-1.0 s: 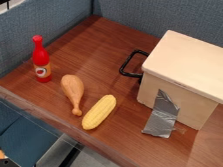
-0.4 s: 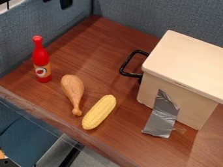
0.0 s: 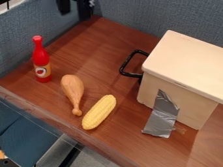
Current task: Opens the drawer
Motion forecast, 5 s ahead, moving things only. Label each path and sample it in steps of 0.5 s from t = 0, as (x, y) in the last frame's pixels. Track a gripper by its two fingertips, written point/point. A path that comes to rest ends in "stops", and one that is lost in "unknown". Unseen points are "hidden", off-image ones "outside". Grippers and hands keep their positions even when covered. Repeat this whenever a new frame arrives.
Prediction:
wooden drawer with red front and black handle: (174, 83) (174, 83) (174, 83) (174, 83) (174, 83) (171, 81) (161, 76) (151, 70) (141, 64) (138, 62) (136, 60)
black robot gripper: (64, 14)/(84, 20) (80, 26)/(100, 32) (96, 37)/(116, 44) (111, 48)/(132, 56) (117, 57)/(132, 64) (118, 62)/(126, 67) (109, 57)/(116, 61) (100, 52)/(106, 55) (91, 47)/(97, 50) (86, 41)/(96, 45) (80, 35)/(96, 41)

